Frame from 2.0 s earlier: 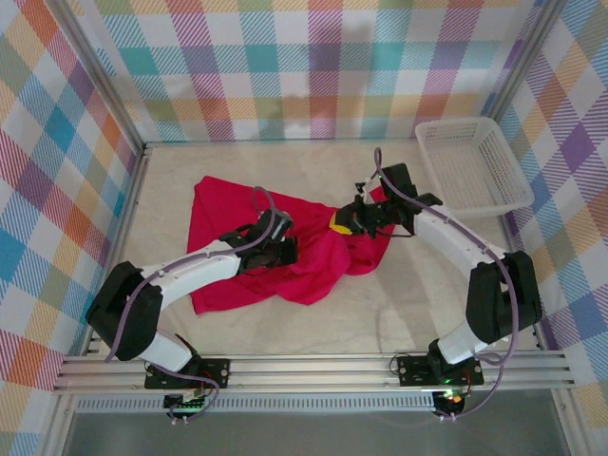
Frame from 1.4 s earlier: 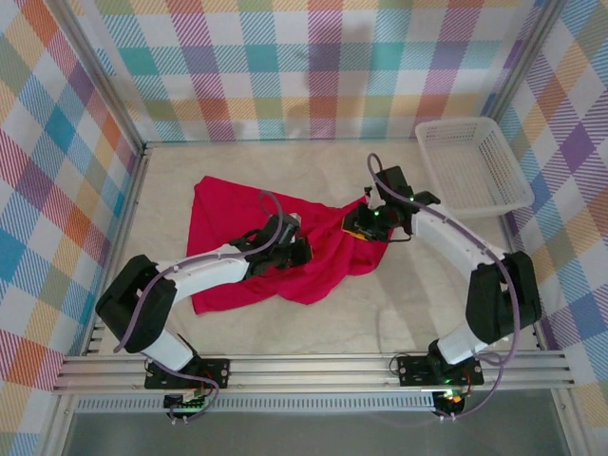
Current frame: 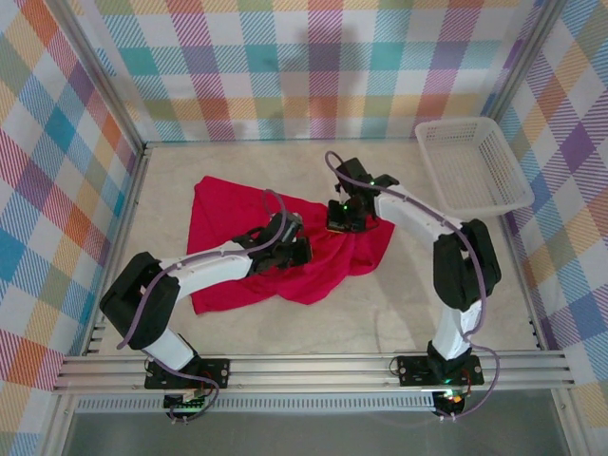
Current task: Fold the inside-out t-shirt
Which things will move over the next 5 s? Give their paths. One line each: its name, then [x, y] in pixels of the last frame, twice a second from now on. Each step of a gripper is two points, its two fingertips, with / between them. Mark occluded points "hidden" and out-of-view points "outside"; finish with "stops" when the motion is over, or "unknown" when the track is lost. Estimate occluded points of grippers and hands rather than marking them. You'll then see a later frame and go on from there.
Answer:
red t-shirt: [277, 244] [278, 241] [278, 242] [278, 242] [278, 242] [280, 242] [284, 242] [290, 244] stops
robot's left gripper: [308, 254]/[308, 254] [317, 231]/[317, 231] [315, 235]/[315, 235] [311, 242]/[311, 242] [311, 241]/[311, 241] [289, 243]/[304, 240] [198, 273]/[214, 261] [200, 288]/[212, 279] [198, 278]/[209, 268] [198, 276]/[208, 266] [198, 279]/[201, 276]
robot's right gripper: [330, 228]/[331, 228] [334, 196]/[337, 198] [340, 211]/[350, 215] [333, 233]/[336, 233] [347, 205]/[347, 206] [374, 234]/[375, 234] [410, 223]/[411, 223] [407, 225]/[407, 225] stops

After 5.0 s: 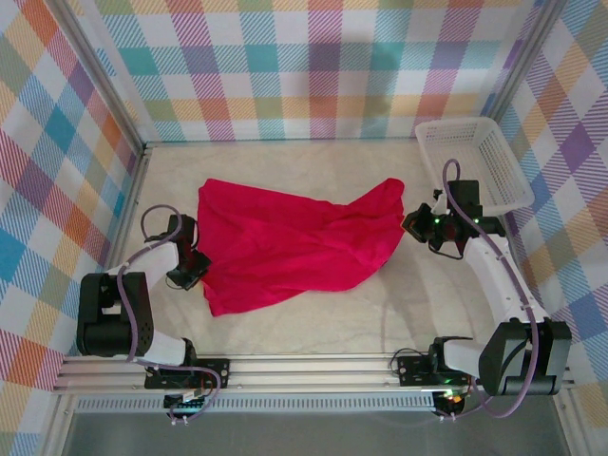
red t-shirt: [290, 244] [295, 235] [302, 178] [286, 166] [283, 178] [291, 222] [301, 260] [300, 259] [298, 260] stops
robot's left gripper: [198, 279]/[200, 277] [195, 227]/[195, 227] [135, 113]/[135, 113] [96, 99]/[96, 99] [32, 74]/[32, 74] [161, 128]/[161, 128] [187, 174]/[201, 160] [221, 232]/[236, 219] [201, 261]/[216, 246] stops
robot's right gripper: [404, 225]/[404, 225] [408, 198]/[409, 198] [480, 107]/[480, 108] [487, 74]/[487, 75] [529, 40]/[529, 40] [425, 90]/[425, 91] [378, 134]/[389, 147] [354, 196]/[364, 205] [356, 173]/[365, 179] [350, 183]/[359, 188] [344, 186]/[353, 191]

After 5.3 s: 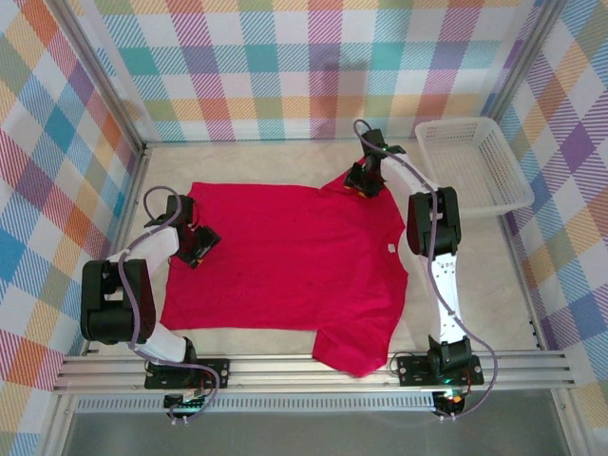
red t-shirt: [294, 261] [294, 261] [294, 261] [294, 261] [294, 261] [294, 260] [295, 256] [295, 255] [298, 231] [300, 218] [300, 217]
robot's left gripper: [201, 258]/[214, 244] [199, 259]/[213, 245] [197, 258]/[211, 243] [197, 257]/[211, 242] [196, 257]/[210, 242] [195, 257]/[209, 242] [198, 262]/[211, 246] [203, 248]/[216, 232] [210, 225]/[222, 211] [207, 208]/[220, 193] [202, 250]/[218, 233]
robot's right gripper: [349, 186]/[361, 192] [369, 180]/[380, 187] [349, 176]/[357, 180] [344, 187]/[354, 193] [345, 189]/[349, 192] [345, 177]/[346, 177] [321, 141]/[335, 151] [340, 187]/[356, 197] [350, 183]/[367, 192] [352, 165]/[367, 176] [353, 209]/[370, 221]

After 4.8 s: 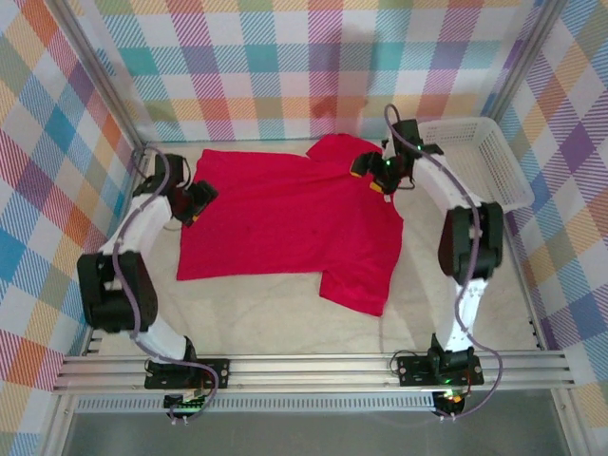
red t-shirt: [300, 217] [301, 219] [304, 235] [304, 235] [303, 235] [303, 235] [301, 237] [299, 238] [300, 238] [300, 234] [297, 225]
robot's left gripper: [198, 215]/[214, 198] [200, 271]/[215, 253] [194, 282]/[205, 263] [202, 246]/[215, 229] [188, 260]/[198, 242] [165, 274]/[175, 259] [175, 301]/[184, 288] [180, 297]/[180, 297] [181, 285]/[181, 285] [183, 277]/[183, 277] [183, 265]/[183, 265]
robot's right gripper: [353, 174]/[370, 186] [361, 250]/[377, 263] [376, 261]/[395, 275] [370, 233]/[391, 245] [381, 212]/[401, 224] [381, 238]/[401, 248] [380, 241]/[399, 252] [374, 253]/[392, 262] [372, 272]/[392, 280] [351, 211]/[369, 219] [335, 177]/[351, 185]

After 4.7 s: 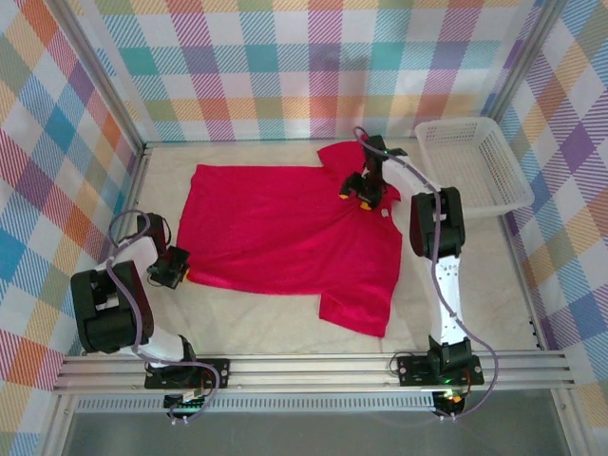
red t-shirt: [299, 232] [295, 220] [295, 218] [295, 218] [295, 218] [295, 218] [295, 218] [295, 218] [295, 219] [303, 197] [293, 180]
robot's left gripper: [184, 275]/[184, 275] [183, 266]/[183, 266] [181, 264]/[181, 264] [179, 262]/[179, 262] [178, 262]/[178, 262] [179, 262]/[179, 262] [179, 262]/[179, 262] [180, 262]/[180, 262] [180, 264]/[180, 264] [168, 234]/[168, 234] [116, 146]/[116, 146]
robot's right gripper: [345, 198]/[361, 206] [342, 192]/[360, 200] [376, 266]/[389, 272] [370, 281]/[383, 287] [357, 292]/[371, 296] [382, 275]/[385, 277] [384, 294]/[392, 298] [375, 296]/[382, 300] [378, 296]/[379, 297] [388, 213]/[389, 214] [447, 124]/[448, 124]

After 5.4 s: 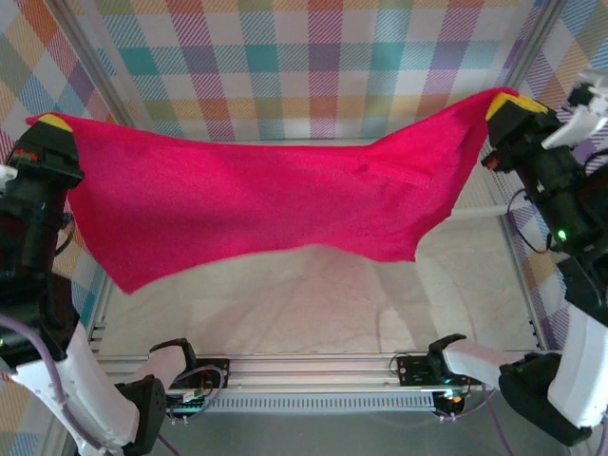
red t-shirt: [269, 191] [286, 221] [303, 251] [306, 257] [305, 257] [305, 257] [305, 255] [305, 253] [305, 251] stops
robot's left gripper: [56, 115]/[56, 115] [170, 156]/[170, 156] [188, 205]/[205, 188] [222, 224]/[239, 207] [214, 234]/[230, 217] [213, 237]/[230, 220] [211, 236]/[229, 219] [210, 221]/[228, 204] [212, 197]/[227, 180] [204, 190]/[219, 173] [194, 220]/[212, 202]
robot's right gripper: [498, 92]/[499, 92] [404, 106]/[405, 106] [355, 163]/[376, 168] [345, 189]/[360, 195] [346, 187]/[359, 195] [350, 178]/[351, 178] [330, 133]/[342, 140] [344, 157]/[358, 165] [356, 163]/[367, 170] [368, 153]/[378, 162] [362, 178]/[374, 189]

